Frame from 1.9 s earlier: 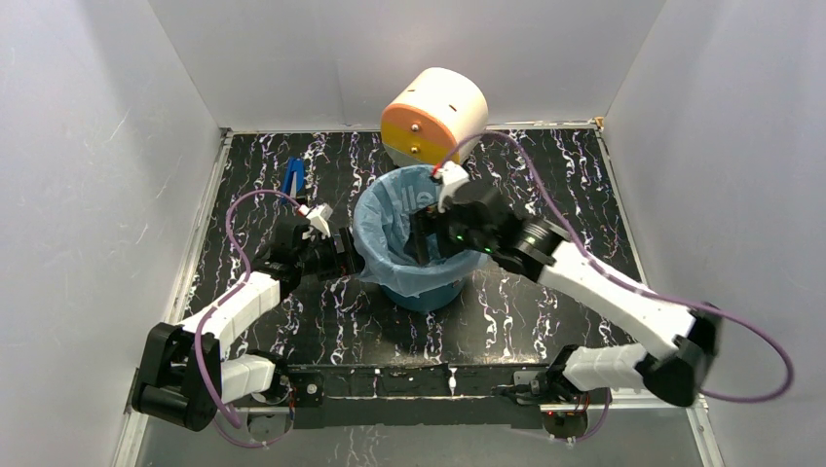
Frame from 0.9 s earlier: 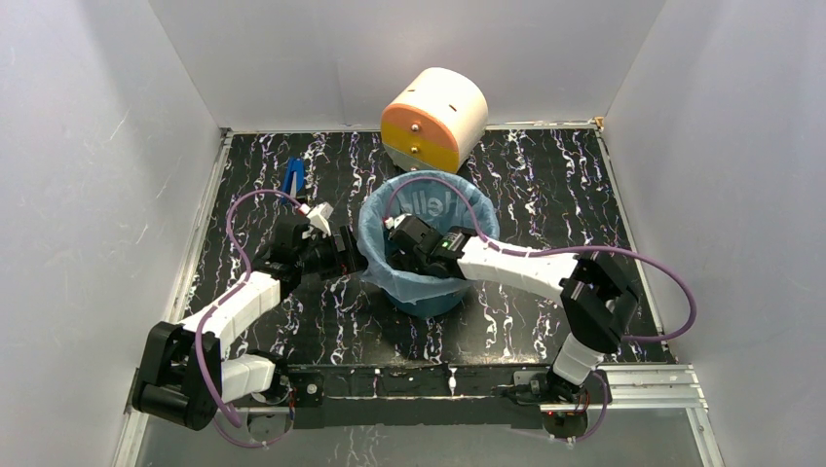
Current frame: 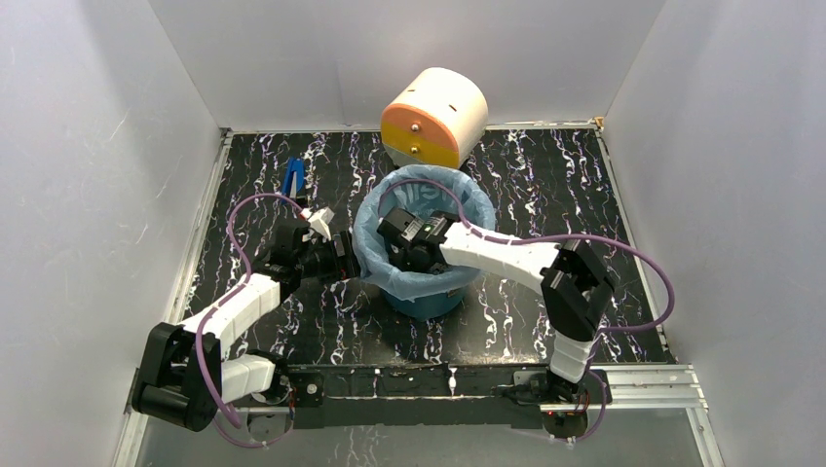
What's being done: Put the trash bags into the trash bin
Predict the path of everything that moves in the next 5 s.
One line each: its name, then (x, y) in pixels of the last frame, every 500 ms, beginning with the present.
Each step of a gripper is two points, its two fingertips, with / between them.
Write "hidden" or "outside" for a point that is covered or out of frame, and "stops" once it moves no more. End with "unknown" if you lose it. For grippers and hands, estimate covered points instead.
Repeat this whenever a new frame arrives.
robot's right gripper: (405, 298)/(429, 282) (414, 310)/(436, 296) (416, 313)/(438, 298) (418, 313)/(440, 298) (411, 299)/(435, 285) (414, 308)/(437, 294) (416, 310)/(438, 298) (412, 305)/(436, 293) (419, 307)/(442, 291) (403, 287)/(426, 268) (393, 263)/(418, 246)

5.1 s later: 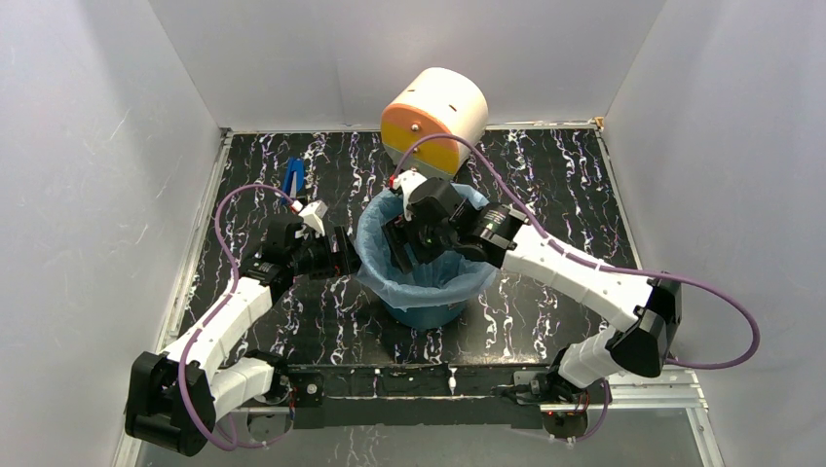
robot's left gripper: (342, 268)/(367, 263) (342, 268)/(367, 264) (339, 263)/(365, 260) (339, 265)/(365, 262) (340, 264)/(366, 260) (340, 264)/(366, 261) (332, 263)/(361, 258) (283, 233)/(321, 221) (302, 208)/(339, 205) (403, 220)/(434, 240) (425, 254)/(452, 284)
robot's right gripper: (392, 261)/(418, 244) (404, 249)/(426, 235) (405, 273)/(426, 259) (415, 296)/(436, 281) (414, 300)/(436, 285) (406, 289)/(431, 273) (395, 234)/(423, 217) (498, 189)/(538, 190) (503, 242)/(526, 260) (483, 269)/(497, 288) (478, 272)/(490, 291)

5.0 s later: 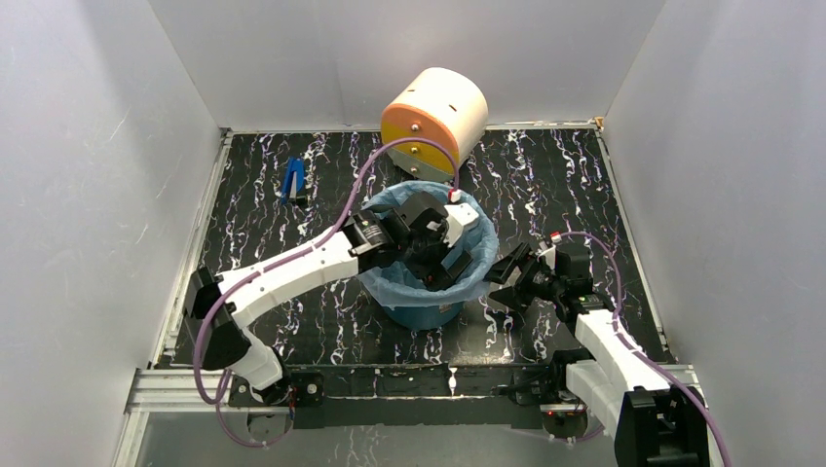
robot's left gripper: (425, 256)/(452, 286) (412, 281)/(436, 310) (407, 295)/(431, 322) (401, 299)/(426, 325) (401, 300)/(423, 328) (400, 298)/(422, 326) (401, 292)/(426, 320) (407, 276)/(434, 304) (398, 218)/(435, 245) (328, 177)/(376, 189) (291, 237)/(331, 226)

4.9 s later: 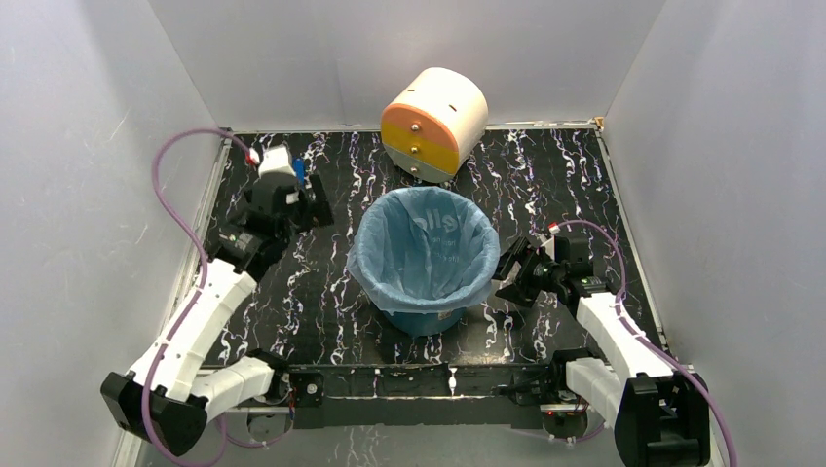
robot's left gripper: (285, 215)/(327, 206) (317, 250)/(350, 237) (339, 277)/(368, 269) stops
robot's right gripper: (480, 272)/(496, 291) (479, 268)/(495, 287) (475, 255)/(491, 273) (474, 251)/(491, 269) (501, 225)/(524, 241) (430, 213)/(446, 208) (402, 274)/(422, 254) (418, 297)/(437, 275) (420, 313)/(439, 291) (418, 314)/(437, 293) (410, 316)/(427, 295)

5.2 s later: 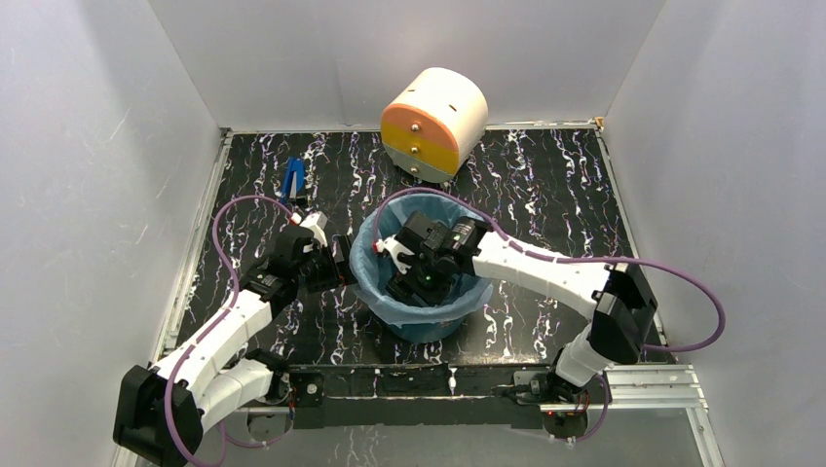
robot's right gripper: (413, 325)/(428, 304) (421, 332)/(437, 311) (428, 323)/(444, 302) (422, 299)/(438, 277) (423, 310)/(438, 288) (409, 302)/(424, 280) (406, 294)/(421, 273) (427, 322)/(443, 303) (431, 333)/(446, 314) (428, 330)/(444, 312) (425, 328)/(442, 310)

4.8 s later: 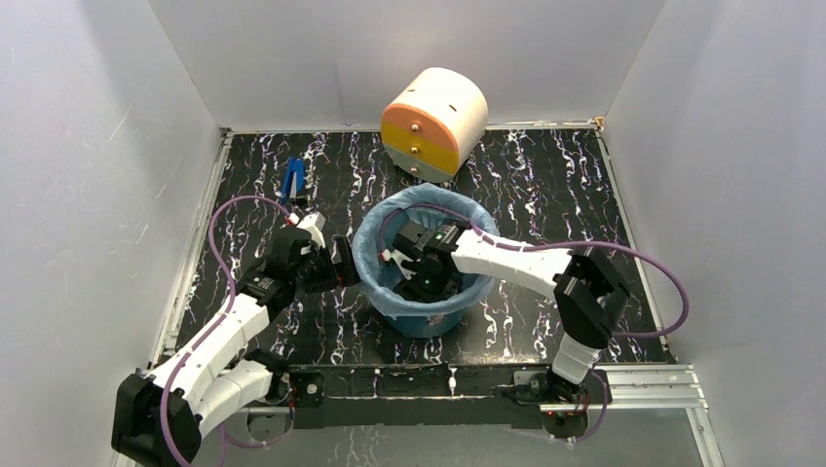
robot's left gripper: (335, 279)/(366, 272) (335, 279)/(366, 272) (335, 278)/(366, 271) (335, 278)/(366, 271) (335, 278)/(366, 271) (335, 278)/(366, 272) (336, 277)/(367, 270) (337, 276)/(368, 270) (335, 283)/(366, 277) (332, 287)/(363, 279) (314, 279)/(348, 267)
robot's right gripper: (427, 328)/(444, 310) (419, 324)/(435, 305) (410, 315)/(426, 295) (418, 260)/(446, 233) (504, 198)/(550, 199) (536, 225)/(564, 246) (493, 255)/(506, 278) (481, 274)/(493, 293) (476, 284)/(489, 299) (479, 272)/(497, 291) (503, 240)/(526, 259)

